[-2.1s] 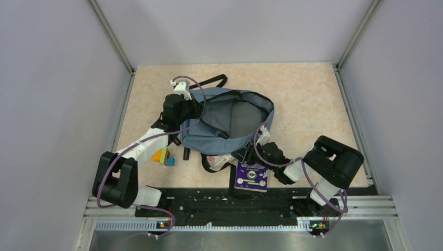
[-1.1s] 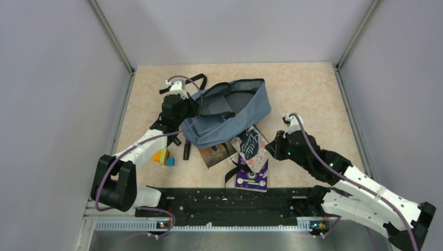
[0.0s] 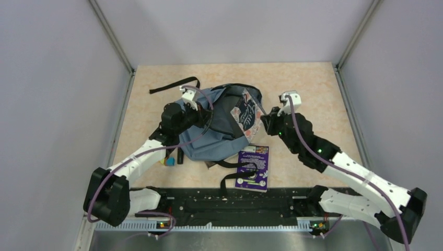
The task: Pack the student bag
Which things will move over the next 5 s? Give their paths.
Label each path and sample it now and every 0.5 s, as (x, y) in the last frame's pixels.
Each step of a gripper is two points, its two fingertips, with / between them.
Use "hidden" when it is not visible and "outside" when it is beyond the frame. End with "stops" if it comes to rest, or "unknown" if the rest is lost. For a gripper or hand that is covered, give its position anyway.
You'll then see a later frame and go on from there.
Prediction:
floral Little Women book: (248, 116) (253, 122) (254, 124) (254, 124) (255, 124) (254, 124) (254, 122) (253, 116) (249, 117) (243, 124) (238, 125)
robot's right gripper: (265, 115)/(267, 115) (266, 126)/(271, 127) (260, 135)/(271, 139) (262, 134)/(276, 140) (266, 135)/(276, 145) (264, 132)/(272, 143) (264, 129)/(268, 135) (271, 117)/(273, 118) (264, 114)/(265, 114) (257, 120)/(258, 121) (251, 119)/(252, 120)

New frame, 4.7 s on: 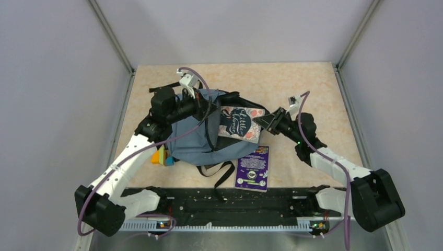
floral Little Women book: (241, 124) (235, 125) (223, 124) (214, 124) (217, 126) stops
purple book: (253, 168) (253, 168) (253, 168) (253, 168) (253, 168) (253, 168) (253, 168) (253, 168) (253, 168) (256, 162) (274, 135)
robot's left gripper: (219, 106)/(219, 106) (219, 107)/(219, 107) (220, 111)/(220, 111) (220, 111)/(220, 111) (212, 108)/(212, 108) (207, 108)/(207, 108) stops
robot's right gripper: (255, 118)/(256, 119) (247, 121)/(249, 122) (233, 120)/(235, 120) (224, 117)/(228, 119) (232, 109)/(246, 110) (254, 143)/(269, 143) (257, 176)/(271, 180) (257, 186)/(270, 193) (255, 185)/(262, 190) (258, 182)/(260, 183) (277, 156)/(280, 157)

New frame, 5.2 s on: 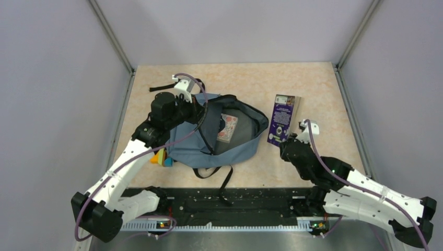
blue-grey backpack: (217, 131) (214, 131) (214, 131) (212, 132) (212, 132) (212, 132) (213, 132) (213, 131) (214, 131) (224, 127) (245, 121)
floral Little Women book: (217, 126) (217, 126) (217, 127) (216, 128) hidden hidden (216, 128) (216, 128) (216, 128) (227, 125) (251, 120)
purple book: (284, 121) (256, 111) (242, 127) (239, 132) (230, 128) (220, 126) (210, 125) (209, 125) (208, 125) (220, 123) (243, 118)
robot's left gripper: (207, 109)/(207, 109) (208, 111)/(208, 111) (208, 111)/(208, 111) (208, 110)/(208, 110) (210, 111)/(210, 111) (212, 112)/(212, 112) (212, 111)/(212, 111) (209, 109)/(209, 109) (207, 109)/(207, 109) (210, 107)/(210, 107) (225, 91)/(225, 91)
robot's right gripper: (282, 143)/(284, 144) (257, 133)/(260, 133) (243, 149)/(245, 149) (239, 152)/(241, 152) (234, 145)/(235, 145) (218, 144)/(220, 144) (211, 139)/(218, 139) (227, 130)/(243, 129) (258, 117)/(275, 118) (263, 112)/(263, 112) (299, 112)/(299, 112)

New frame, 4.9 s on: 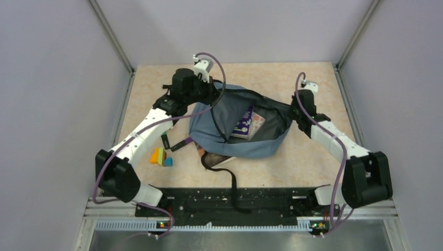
blue-grey backpack: (240, 121) (258, 119) (267, 115) stops
floral Little Women book: (246, 121) (265, 120) (274, 118) (274, 118) (274, 118) (274, 118) (274, 118) (274, 118) (274, 118) (274, 118) hidden
purple book: (238, 119) (257, 117) (266, 114) (267, 114) (267, 114) (267, 114) (267, 114) (267, 114) (267, 114) (267, 114) hidden
robot's left gripper: (220, 94)/(220, 94) (242, 88)/(242, 88) (247, 83)/(253, 85) (216, 93)/(232, 96) (199, 126)/(215, 124) (194, 137)/(210, 133) (186, 142)/(201, 136) (188, 145)/(203, 139) (192, 150)/(204, 145) (197, 153)/(205, 149) (196, 155)/(203, 151)
robot's right gripper: (292, 110)/(292, 110) (316, 119)/(316, 119) (312, 116)/(325, 124) (302, 107)/(321, 115) (249, 125)/(266, 120) (216, 150)/(228, 143) (214, 151)/(227, 145) (226, 152)/(240, 147) (221, 155)/(234, 151) (217, 154)/(227, 153) (214, 151)/(223, 150)

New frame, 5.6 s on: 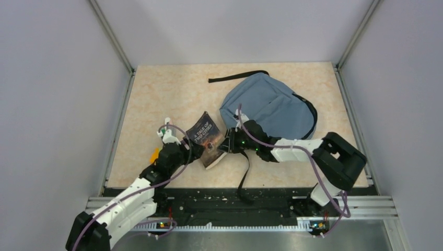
A Tale of Two Cities book: (207, 140) (215, 121) (217, 121) (218, 125) (222, 130) (231, 131) (231, 130) (263, 115) (303, 96) (325, 101) (328, 104)
robot's left gripper: (193, 152)/(204, 147) (197, 136)/(207, 134) (213, 134)/(216, 134) (212, 141)/(214, 141) (216, 143)/(218, 145) (222, 144)/(222, 146) (219, 140)/(220, 142) (214, 123)/(225, 134) (251, 126)/(263, 141) (281, 128)/(290, 144) (282, 129)/(293, 146)
robot's right gripper: (218, 147)/(220, 147) (229, 132)/(231, 131) (230, 134)/(231, 133) (235, 123)/(246, 116) (232, 131)/(241, 122) (230, 136)/(232, 125) (236, 133)/(236, 130) (247, 122)/(250, 121) (304, 99)/(309, 100) (324, 107)/(329, 108) (326, 109)/(331, 111)

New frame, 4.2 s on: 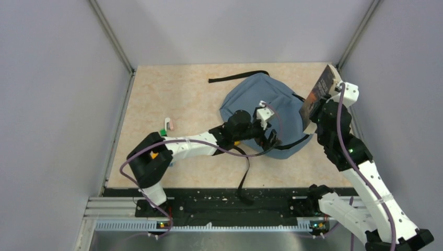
blue-grey backpack: (268, 115) (268, 115) (268, 115) (267, 115) (265, 115) (262, 115) (262, 115) (262, 115) (261, 116) stops
purple book: hidden hidden hidden (267, 114) (264, 114) (260, 114) (258, 114) (258, 114) (257, 115) hidden hidden
A Tale of Two Cities book: (320, 98) (329, 103) (328, 104) (313, 119) (295, 131) (284, 134) (279, 137) (275, 144) (278, 137) (277, 129) (269, 121)
robot's left gripper: (271, 126)/(281, 141) (284, 130)/(293, 147) (279, 126)/(288, 139) (277, 113)/(277, 113) (268, 100)/(268, 100) (266, 103)/(266, 103) (264, 97)/(264, 97) (265, 95)/(265, 95) (260, 106)/(260, 106) (262, 112)/(262, 112) (263, 114)/(263, 114)
robot's right gripper: (317, 102)/(322, 104) (327, 109)/(331, 110) (326, 110)/(331, 111) (317, 121)/(322, 122) (293, 139)/(296, 141) (282, 135)/(284, 137) (280, 139)/(280, 142) (275, 148)/(276, 151) (279, 136)/(280, 138) (278, 126)/(279, 129) (271, 116)/(272, 119)

